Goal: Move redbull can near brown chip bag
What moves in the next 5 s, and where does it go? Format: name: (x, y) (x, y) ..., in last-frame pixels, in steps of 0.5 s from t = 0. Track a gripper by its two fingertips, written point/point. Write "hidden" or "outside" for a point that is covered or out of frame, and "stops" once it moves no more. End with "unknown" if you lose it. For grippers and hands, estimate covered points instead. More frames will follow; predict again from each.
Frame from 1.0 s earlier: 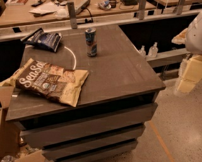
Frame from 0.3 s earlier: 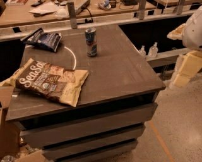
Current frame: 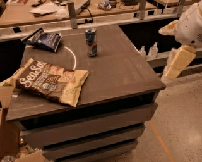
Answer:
robot gripper: (164, 81)/(160, 31) (152, 75)/(150, 32) (141, 74)/(145, 37) (136, 68)/(143, 34) (134, 65)/(143, 31) (127, 62)/(139, 30) (116, 58)/(131, 28) (105, 56)/(119, 29) (95, 55)/(110, 31) (88, 53)/(102, 30) (84, 50)/(95, 32)

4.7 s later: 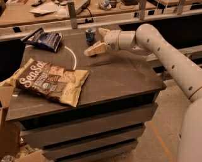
Red Bull can: (91, 42) (91, 42) (90, 42) (90, 40) (89, 41) (87, 46) (86, 49) (85, 52) (84, 54) stops
robot gripper: (86, 53)/(100, 30) (84, 49)/(93, 33) (83, 46)/(88, 35) (83, 44)/(86, 35) (83, 45)/(86, 35) (81, 50)/(83, 40) (80, 54)/(82, 43) (79, 56)/(81, 45) (79, 59)/(81, 48) (81, 63)/(82, 48) (88, 71)/(85, 45)

